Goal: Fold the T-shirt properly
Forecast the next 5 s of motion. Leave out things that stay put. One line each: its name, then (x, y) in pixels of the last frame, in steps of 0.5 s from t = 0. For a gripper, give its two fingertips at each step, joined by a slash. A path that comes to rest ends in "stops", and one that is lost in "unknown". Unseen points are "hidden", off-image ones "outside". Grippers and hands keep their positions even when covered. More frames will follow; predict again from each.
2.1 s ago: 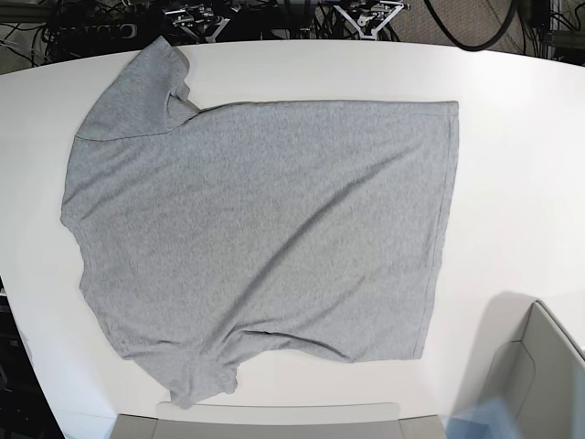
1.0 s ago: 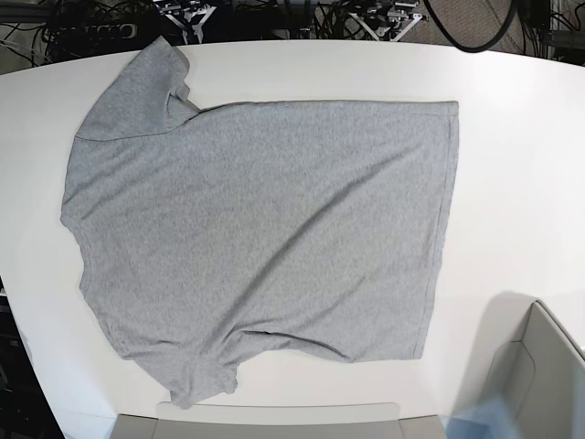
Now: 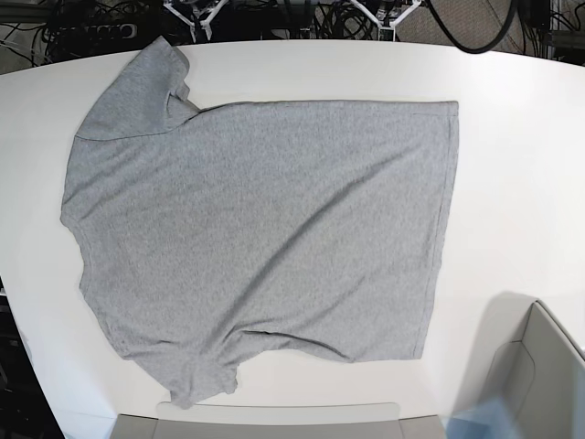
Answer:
robot's left gripper: (375, 11)/(374, 11) (384, 31)/(383, 31) (391, 44)/(390, 44) (394, 33)/(393, 33) (403, 33)/(402, 33) (410, 40)/(409, 40) (428, 112)/(427, 112) (434, 115)/(419, 112) (439, 137)/(423, 132) (436, 147)/(420, 144) (442, 179)/(426, 176)
robot's right gripper: (206, 15)/(206, 15) (195, 17)/(195, 17) (187, 28)/(187, 28) (175, 20)/(175, 20) (173, 25)/(173, 25) (159, 50)/(159, 50) (140, 125)/(140, 125) (145, 140)/(142, 140) (110, 154)/(107, 154) (88, 192)/(85, 192) (51, 292)/(47, 292)

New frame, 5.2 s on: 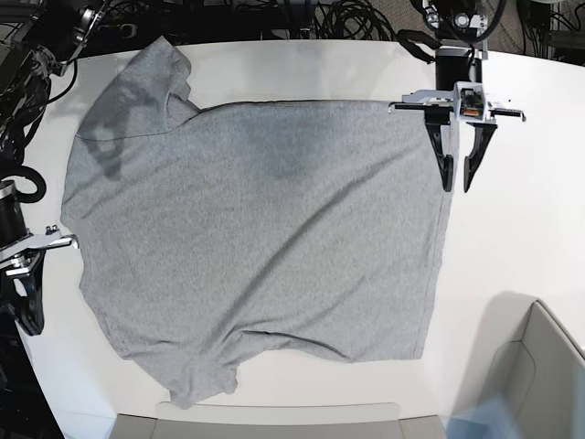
robot's left gripper: (442, 178)/(426, 176) (451, 180)/(435, 178) (459, 182)/(443, 179) (462, 185)/(446, 183) (447, 207)/(428, 200) (471, 199)/(451, 194) (465, 184)/(446, 179) (456, 177)/(438, 172) (456, 177)/(438, 172) (453, 170)/(435, 166) (460, 112)/(450, 120)
robot's right gripper: (27, 332)/(24, 333) (42, 427)/(38, 428) outside outside outside (95, 277)/(83, 282) (85, 156)/(76, 155) (110, 92)/(104, 88) (124, 94)/(119, 90) (153, 103)/(147, 100) (153, 104)/(146, 102)

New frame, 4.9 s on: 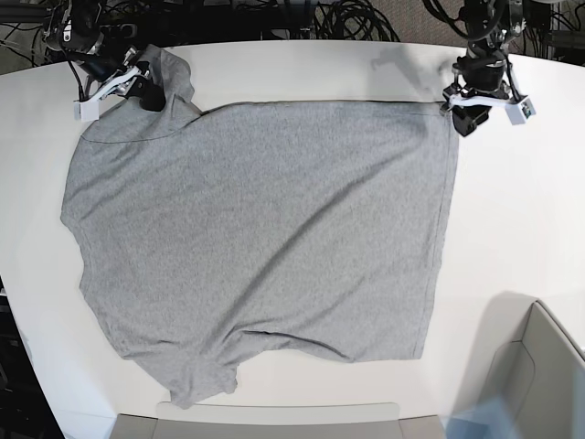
gray T-shirt: (251, 227) (251, 227) (250, 226) (251, 223) (258, 208) (261, 206) (263, 222) (266, 232) (269, 238) stops
robot's left gripper: (457, 127)/(445, 133) (450, 108)/(441, 117) (428, 112)/(420, 120) (431, 100)/(430, 101) (452, 76)/(451, 77) (459, 105)/(457, 106) (459, 141)/(458, 142) (460, 166)/(459, 167) (463, 189)/(462, 191) (456, 201)/(455, 202) (460, 208)/(457, 212)
robot's right gripper: (156, 105)/(149, 102) (145, 106)/(138, 104) (144, 108)/(138, 106) (122, 103)/(122, 103) (88, 98)/(88, 98) (77, 127)/(76, 127) (101, 160)/(100, 160) (110, 183)/(109, 183) (112, 211)/(112, 211) (116, 219)/(115, 219) (113, 228)/(112, 228)

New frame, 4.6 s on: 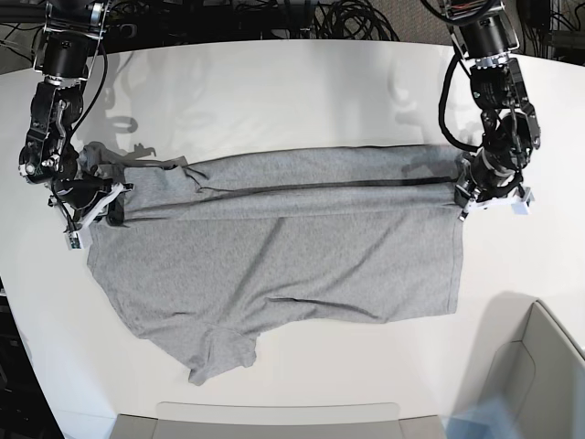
gray T-shirt: (269, 241) (268, 242) (268, 242) (268, 242) (268, 242) (267, 242) (265, 229) (264, 183) (265, 162) stops
robot's left gripper: (456, 203)/(455, 204) (463, 208)/(458, 215) (467, 200)/(460, 208) (454, 171)/(441, 179) (473, 198)/(462, 205) (417, 190)/(416, 190) (417, 134)/(417, 134) (412, 77)/(411, 77) (446, 110)/(446, 110) (432, 162)/(431, 162) (430, 165)/(429, 165)
robot's right gripper: (115, 220)/(114, 220) (112, 228)/(112, 228) (97, 236)/(79, 237) (85, 201)/(68, 200) (75, 232)/(57, 230) (106, 220)/(106, 221) (101, 170)/(101, 170) (98, 123)/(97, 123) (69, 162)/(69, 162) (86, 241)/(86, 241) (107, 240)/(106, 240)

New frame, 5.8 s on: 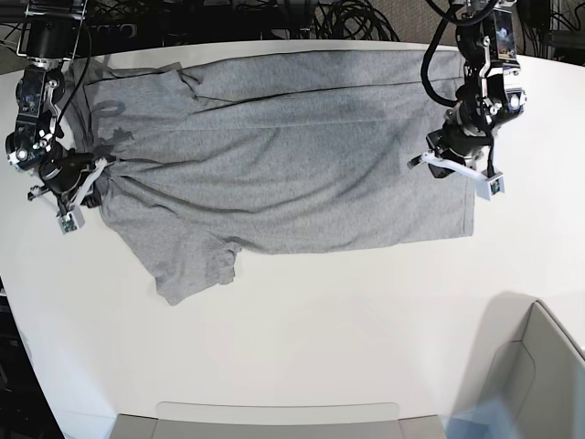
robot's left gripper: (425, 165)/(424, 165) (422, 165)/(422, 165) (422, 165)/(422, 165) (423, 170)/(422, 170) (429, 186)/(427, 187) (473, 225)/(461, 232) (472, 218)/(460, 223) (452, 212)/(440, 217) (439, 224)/(438, 225) (461, 225)/(459, 225) (459, 208)/(457, 208)
robot's right gripper: (94, 202)/(94, 202) (104, 268)/(85, 272) (134, 272)/(115, 277) (149, 271)/(131, 273) (154, 258)/(136, 260) (164, 256)/(146, 261) (163, 258)/(146, 263) (164, 263)/(147, 267) (158, 280)/(156, 280) (144, 283)/(142, 284) (132, 263)/(130, 264)

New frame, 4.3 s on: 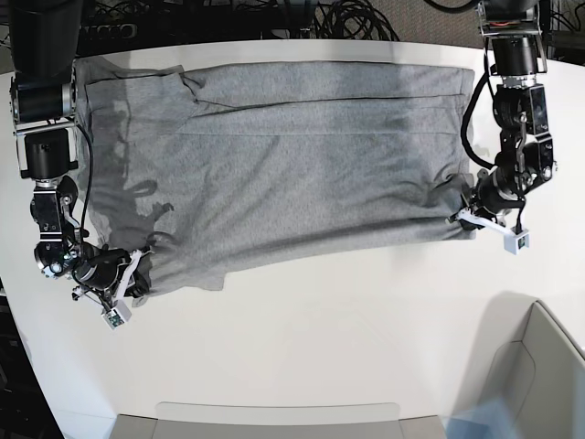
gray T-shirt: (262, 166) (264, 159) (265, 150) (264, 137) (265, 128) stops
robot's left gripper: (454, 222)/(452, 222) (461, 208)/(459, 208) (456, 188)/(454, 189) (452, 169)/(450, 169) (449, 142)/(447, 142) (449, 128)/(447, 127) (456, 111)/(446, 111) (445, 124)/(432, 125) (459, 117)/(447, 121) (458, 112)/(450, 118) (463, 115)/(460, 125)
robot's right gripper: (140, 291)/(139, 292) (133, 274)/(131, 275) (122, 246)/(120, 247) (115, 206)/(114, 207) (121, 165)/(120, 166) (102, 139)/(100, 139) (106, 121)/(104, 122) (110, 123)/(94, 130) (106, 130)/(90, 137) (106, 131)/(90, 137) (120, 131)/(105, 139)

